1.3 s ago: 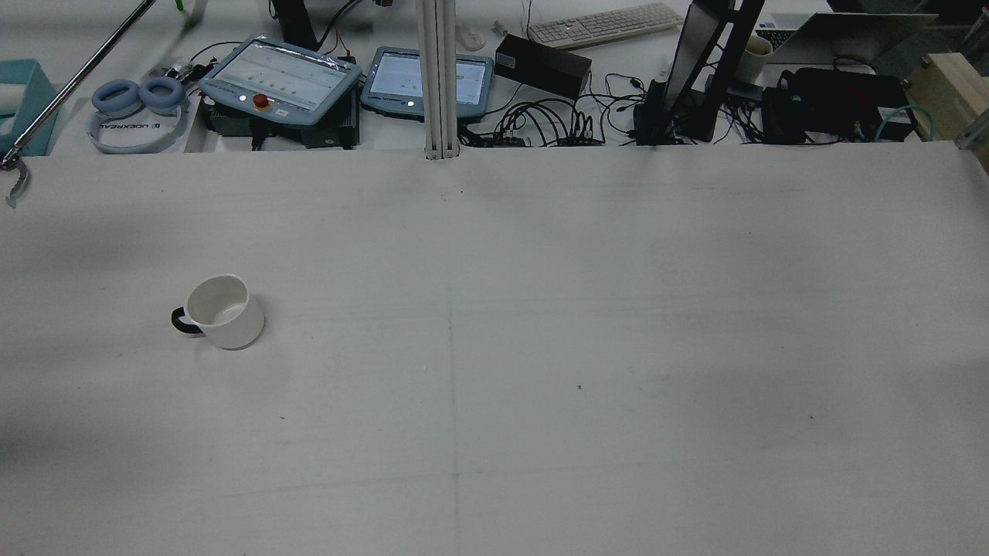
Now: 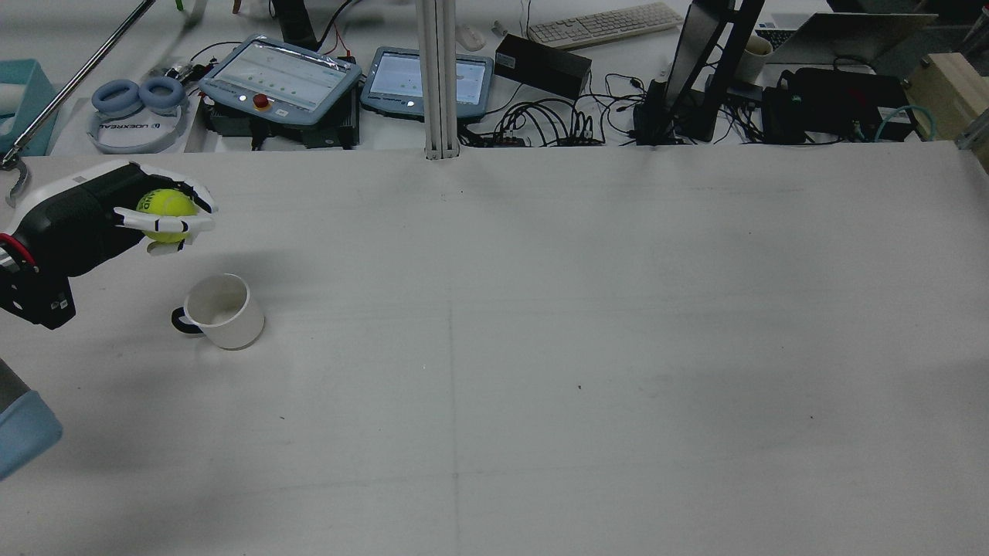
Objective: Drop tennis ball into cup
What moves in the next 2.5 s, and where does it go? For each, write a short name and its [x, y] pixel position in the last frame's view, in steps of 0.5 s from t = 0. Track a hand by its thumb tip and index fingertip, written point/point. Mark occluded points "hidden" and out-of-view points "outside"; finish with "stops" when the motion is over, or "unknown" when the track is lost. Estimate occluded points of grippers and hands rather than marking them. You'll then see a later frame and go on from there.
yellow tennis ball: [167, 216] [179, 232] [205, 280] [223, 311] stops
robot hand: [212, 222]/[213, 208] [209, 238]/[230, 167] [208, 236]/[226, 148] outside outside outside

